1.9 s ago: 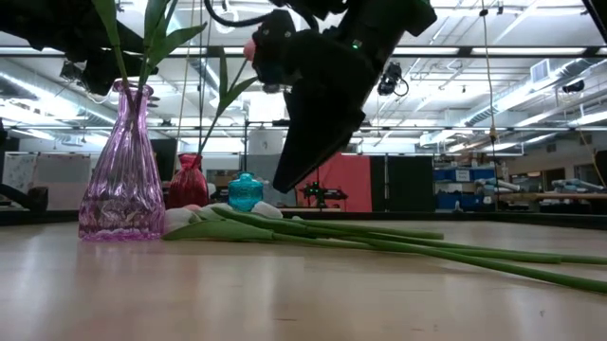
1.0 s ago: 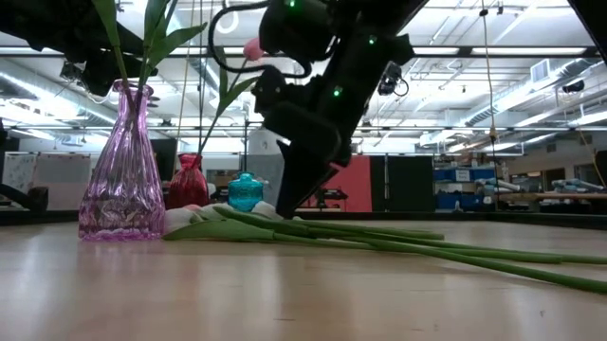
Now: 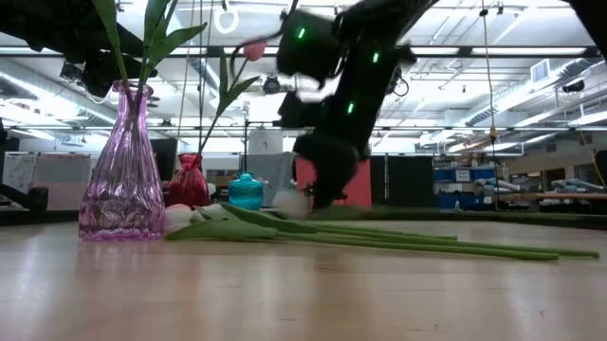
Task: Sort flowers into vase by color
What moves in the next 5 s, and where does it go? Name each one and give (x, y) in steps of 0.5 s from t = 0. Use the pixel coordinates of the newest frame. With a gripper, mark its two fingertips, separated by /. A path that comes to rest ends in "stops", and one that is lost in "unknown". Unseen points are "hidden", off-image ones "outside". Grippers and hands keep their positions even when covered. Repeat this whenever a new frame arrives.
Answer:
white tulip: (384, 212) (318, 149) (277, 99) (263, 84) (258, 85) (247, 96) (233, 114) (226, 127) stops
robot's left gripper: (156, 74)/(154, 56) (156, 74)/(154, 56) (156, 74)/(154, 57) (157, 76)/(156, 58) (157, 75)/(155, 59) (157, 75)/(155, 58) (157, 75)/(155, 58) (156, 75)/(153, 57) (149, 90)/(148, 73) (154, 83)/(153, 65) (154, 82)/(153, 65)
robot's right gripper: (318, 211)/(319, 210) (294, 137)/(294, 137) (269, 67)/(269, 67) (264, 43)/(265, 43) (263, 46)/(263, 47) (251, 67)/(251, 68) (238, 86)/(240, 88) (258, 108)/(261, 112) (303, 154)/(306, 156) (283, 193)/(286, 196) (304, 234)/(306, 230)

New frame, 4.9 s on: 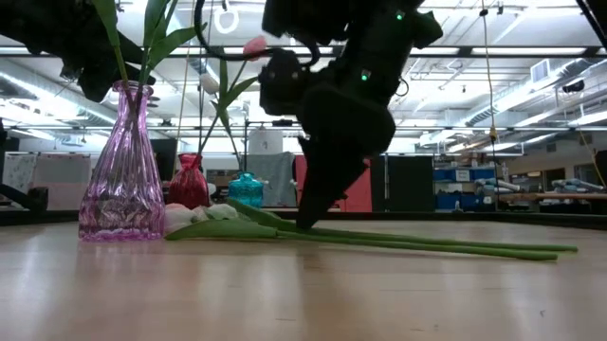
white tulip: (343, 234) (343, 234) (343, 234) (351, 198) (346, 168) (322, 147) (297, 125) (277, 111) (263, 107) (249, 104) (239, 108)
robot's right gripper: (303, 230)/(305, 227) (300, 206)/(302, 204) (312, 230)/(313, 225) (323, 238)/(323, 238) (363, 137)/(363, 137) (325, 144)/(326, 144) (292, 115)/(293, 116) (256, 109)/(257, 109) (237, 85)/(237, 86) (239, 63)/(239, 64) (235, 93)/(236, 93)

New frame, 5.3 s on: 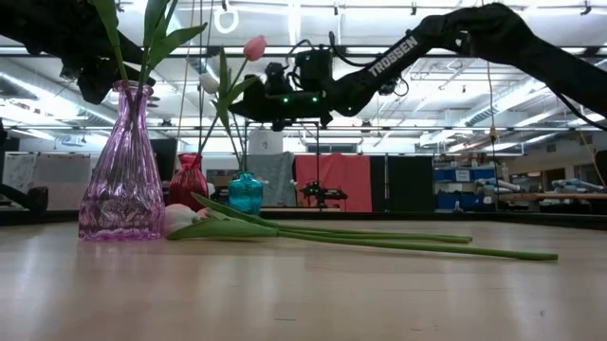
pink tulip: (302, 230) (302, 230) (302, 230) (302, 230) (302, 230) (302, 230) (311, 214) (303, 181) (277, 145) (255, 95) (248, 20)
pink tulip: (303, 227) (303, 227) (303, 227) (303, 227) (303, 227) (303, 227) (310, 216) (314, 213) (312, 220) stops
robot's left gripper: (154, 84)/(154, 66) (154, 83)/(153, 65) (152, 85)/(151, 67) (152, 87)/(152, 70) (152, 88)/(151, 70) (149, 92)/(149, 75) (149, 92)/(149, 76) (147, 99)/(147, 84) (165, 79)/(162, 60) (169, 62)/(166, 42) (173, 29)/(168, 9)
robot's right gripper: (229, 106)/(230, 106) (233, 129)/(236, 131) (270, 144)/(276, 148) (297, 183)/(298, 182) (303, 206)/(306, 203) (318, 238)/(320, 232) (326, 235)/(327, 235) (320, 159)/(320, 159) (300, 149)/(300, 149) (272, 116)/(272, 116) (250, 27)/(250, 28)

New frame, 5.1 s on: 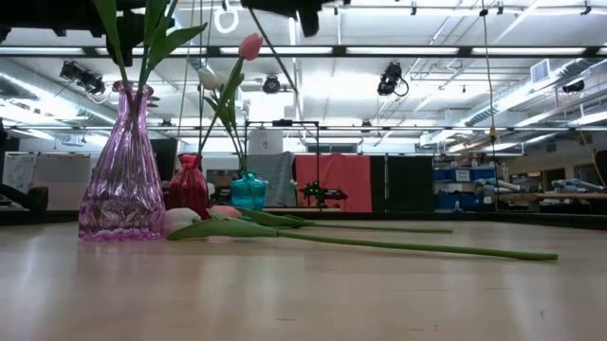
pink tulip: (247, 5) (251, 2) (254, 2) (237, 2) (217, 2) (189, 8) (181, 28) (185, 39) (186, 40) (190, 50) (198, 66)
robot's left gripper: (174, 23)/(171, 3) outside outside outside outside outside (187, 27)/(187, 26) (190, 53)/(190, 53) (190, 33)/(190, 33) (196, 58)/(196, 58) (203, 67)/(204, 66)
robot's right gripper: (243, 5)/(244, 6) outside outside outside outside outside/(299, 11) (343, 36)/(343, 51) (346, 43)/(346, 58) stops

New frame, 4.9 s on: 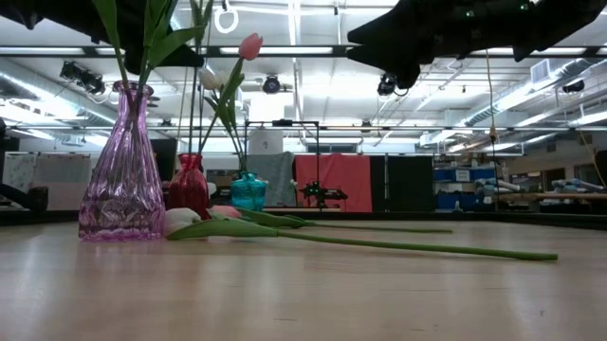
pink tulip: (196, 62) (213, 98) (216, 107) stops
white tulip: (321, 240) (321, 240) (321, 240) (321, 240) (321, 240) (316, 239) (323, 206) (345, 141) (339, 107) (297, 90) (281, 91)
purple glass vase with flowers: (125, 170) (125, 170) (125, 170) (125, 170) (125, 170) (123, 170) (116, 170) (109, 170) stops
robot's left gripper: (201, 62)/(201, 61) (202, 76)/(209, 69) (174, 74)/(182, 64) (166, 68)/(173, 54) (167, 67)/(174, 52) (167, 67)/(174, 52) (161, 54)/(165, 35) stops
robot's right gripper: (346, 41)/(346, 57) (346, 35)/(344, 55) (334, 131)/(338, 140) (267, 183)/(271, 188) (264, 218)/(271, 214) (299, 242)/(301, 237) (332, 232)/(332, 232) (351, 130)/(351, 130) (349, 125)/(349, 125) (294, 77)/(294, 77) (263, 88)/(263, 88)

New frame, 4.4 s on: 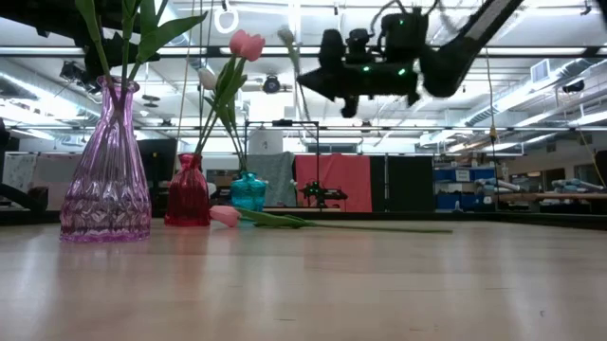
white tulip: (300, 90) (284, 91) (269, 92) (257, 82) (258, 33) (257, 7) (254, 2) (251, 2) (235, 2) (241, 2) (241, 2)
robot's left gripper: (159, 58)/(162, 36) (159, 58)/(162, 37) (159, 59)/(162, 38) (159, 59)/(162, 38) (154, 23)/(157, 2) outside outside outside outside outside outside
robot's right gripper: (298, 83)/(298, 83) (265, 84)/(265, 84) (259, 84)/(259, 84) (257, 86)/(257, 86) (258, 31)/(258, 31) outside outside outside outside outside outside

